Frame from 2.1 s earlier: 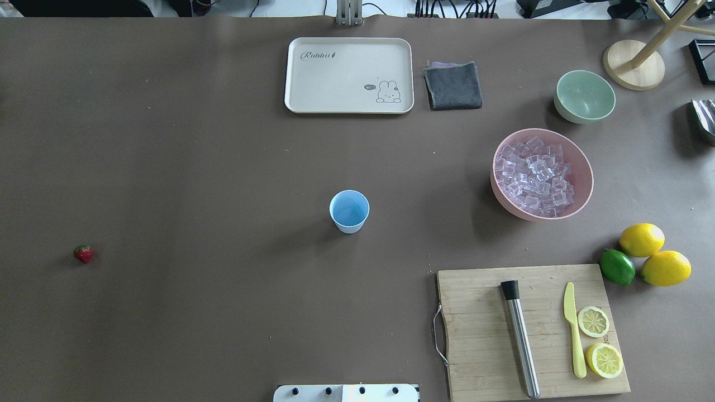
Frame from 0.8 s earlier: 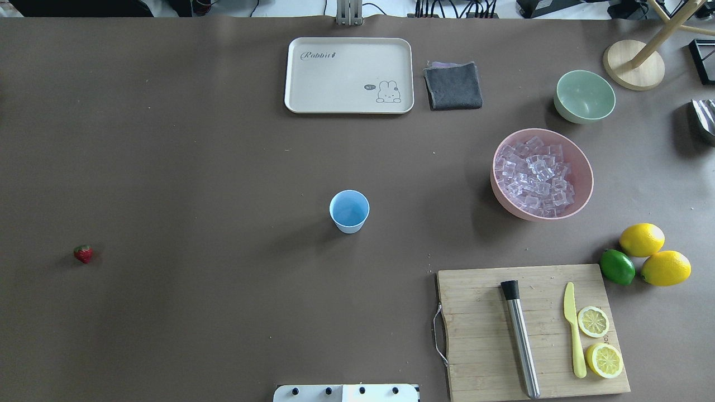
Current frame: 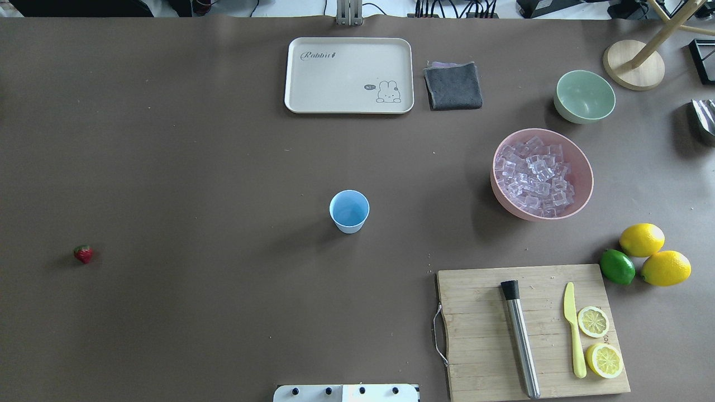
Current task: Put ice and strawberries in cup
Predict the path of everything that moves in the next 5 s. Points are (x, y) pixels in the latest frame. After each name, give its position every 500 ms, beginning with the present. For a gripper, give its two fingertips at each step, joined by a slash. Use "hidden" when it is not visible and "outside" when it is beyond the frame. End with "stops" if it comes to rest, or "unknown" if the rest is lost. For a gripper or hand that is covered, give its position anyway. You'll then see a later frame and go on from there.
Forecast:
clear ice cube: (534, 164) (534, 164) (534, 164) (534, 164) (534, 164) (534, 164) (534, 164) (533, 160) (518, 146) (462, 137) hidden
robot's right gripper: outside (689, 131)/outside (585, 141)/(632, 146) (540, 159)/(582, 163) (528, 171)/(569, 172) (526, 171)/(561, 168) (526, 168)/(552, 165) (530, 166)/(544, 164) (511, 142)/(526, 143) (437, 138)/(452, 143) (355, 190)/(370, 195)

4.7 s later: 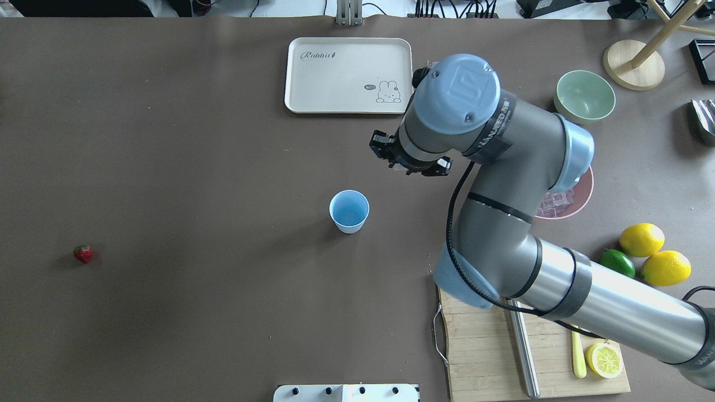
clear ice cube: (400, 168) hidden hidden hidden hidden (346, 218) stops
robot's right gripper: (398, 160)/(412, 165) (342, 200)/(357, 204) (342, 198)/(357, 202) (336, 197)/(379, 207) (401, 180)/(447, 182) (499, 153)/(543, 148) (539, 162)/(580, 155) (539, 168)/(574, 161) (533, 171)/(562, 166) (531, 173)/(557, 169) (537, 172)/(546, 170)

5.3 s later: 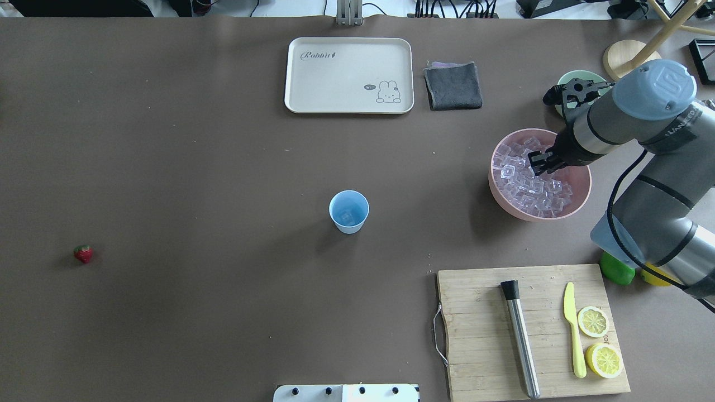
clear ice cube: (541, 173) (540, 163) (503, 160) (402, 173) hidden hidden (351, 213) stops
robot's right gripper: (536, 171)/(545, 169) (536, 159)/(546, 158) (471, 151)/(482, 152) (383, 175)/(394, 177) (343, 188)/(354, 191) (346, 199)/(357, 202) (348, 201)/(377, 209) (403, 170)/(451, 175) (480, 153)/(525, 150) (518, 166)/(560, 160) (530, 174)/(567, 168)

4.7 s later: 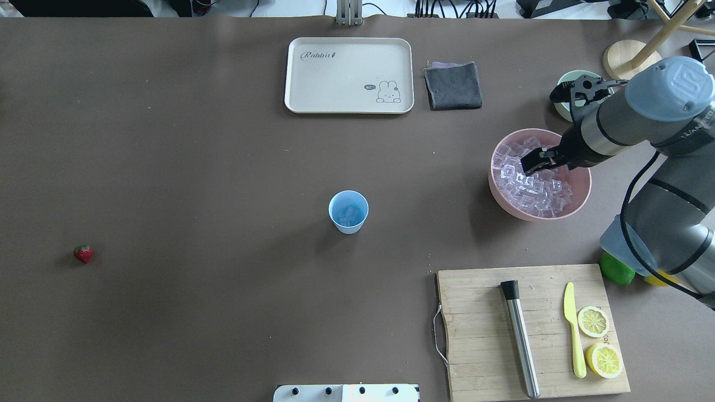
clear ice cube: (507, 171) (507, 171) (507, 171) (507, 171) (505, 172) (501, 173) (500, 173) (499, 171) (489, 159) (478, 147) hidden
robot's right gripper: (526, 171)/(566, 165) (532, 174)/(559, 169) (529, 175)/(552, 171) (517, 170)/(535, 167) (502, 172)/(521, 172) (496, 174)/(515, 174) (499, 174)/(518, 174) (500, 174)/(516, 173) (506, 163)/(516, 163) (488, 142)/(498, 143) (412, 154)/(422, 158)

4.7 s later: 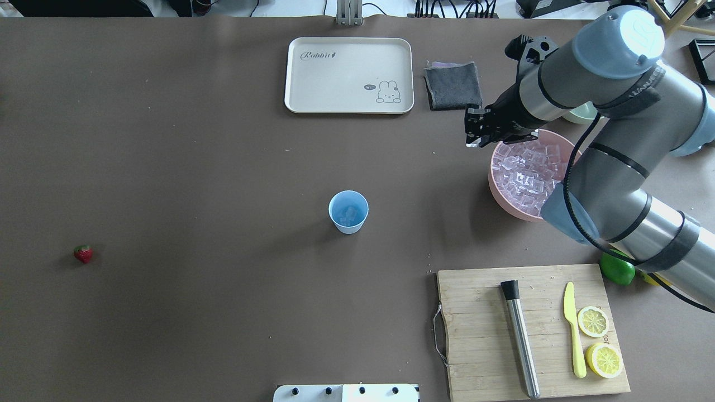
clear ice cube: (474, 142) hidden hidden hidden (352, 217) stops
robot's left gripper: outside outside outside outside outside outside outside outside outside outside/(22, 194) (27, 217)/(61, 231)
robot's right gripper: (458, 140)/(468, 143) (380, 172)/(390, 177) (351, 196)/(361, 200) (344, 202)/(362, 209) (374, 174)/(417, 185) (496, 136)/(543, 133) (646, 142)/(690, 132) outside outside stops

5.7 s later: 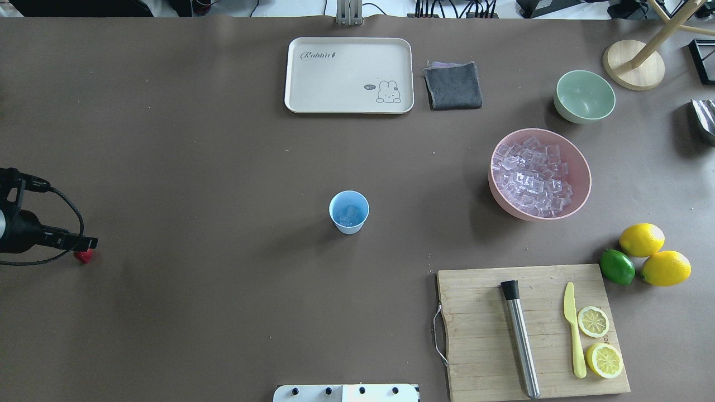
red strawberry: (84, 254) (84, 254) (84, 254) (90, 251) (126, 238) (241, 219) (333, 214) (347, 207) (346, 214) stops
robot's left gripper: (58, 236)/(93, 248) (66, 248)/(96, 259) (73, 252)/(97, 262) (82, 253)/(94, 258) (119, 240)/(130, 244) (231, 226)/(242, 228) (325, 227)/(337, 228) (342, 212)/(354, 212) (333, 210)/(364, 209) (310, 205)/(345, 203) (210, 169)/(245, 171)

